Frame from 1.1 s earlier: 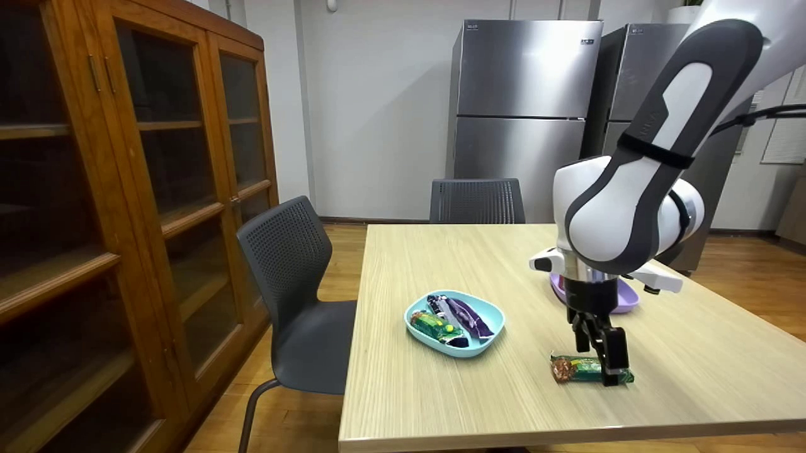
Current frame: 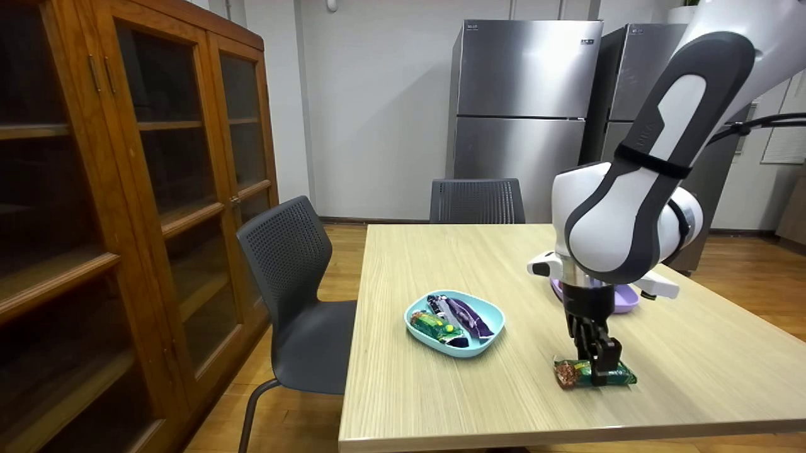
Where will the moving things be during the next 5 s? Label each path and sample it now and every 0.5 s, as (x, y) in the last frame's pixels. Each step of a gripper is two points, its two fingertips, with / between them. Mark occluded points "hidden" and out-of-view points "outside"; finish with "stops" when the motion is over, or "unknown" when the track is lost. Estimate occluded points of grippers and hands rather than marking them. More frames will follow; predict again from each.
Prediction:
green granola bar: (594, 374) (591, 358) (586, 328) (548, 320) (508, 316) (479, 312) (470, 314) (460, 316) stops
gripper: (584, 365)/(599, 383) (582, 355)/(593, 368) (579, 325)/(586, 337) (546, 315)/(547, 327) (510, 312)/(505, 323) (483, 308)/(473, 318) (469, 310)/(457, 317) (471, 303)/(447, 316) (473, 289)/(443, 305) (492, 274)/(465, 293) (530, 259)/(504, 278)

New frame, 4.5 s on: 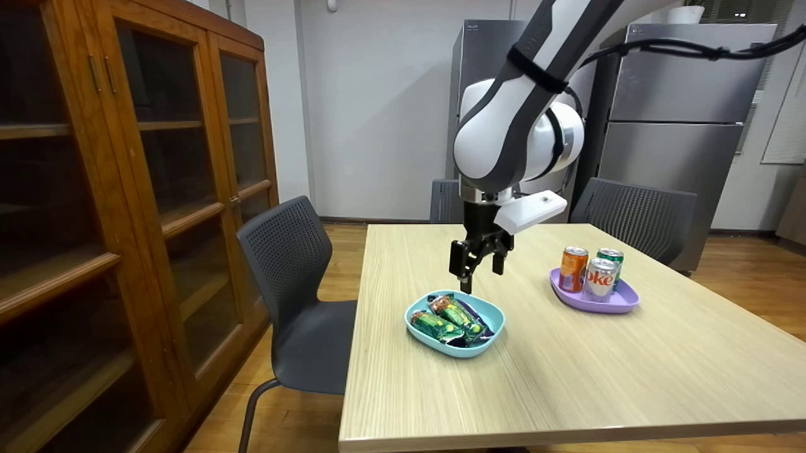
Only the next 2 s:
gripper: (495, 273)/(467, 291) (533, 258)/(507, 278) (577, 250)/(550, 268) (607, 247)/(582, 265) (607, 247)/(582, 266)

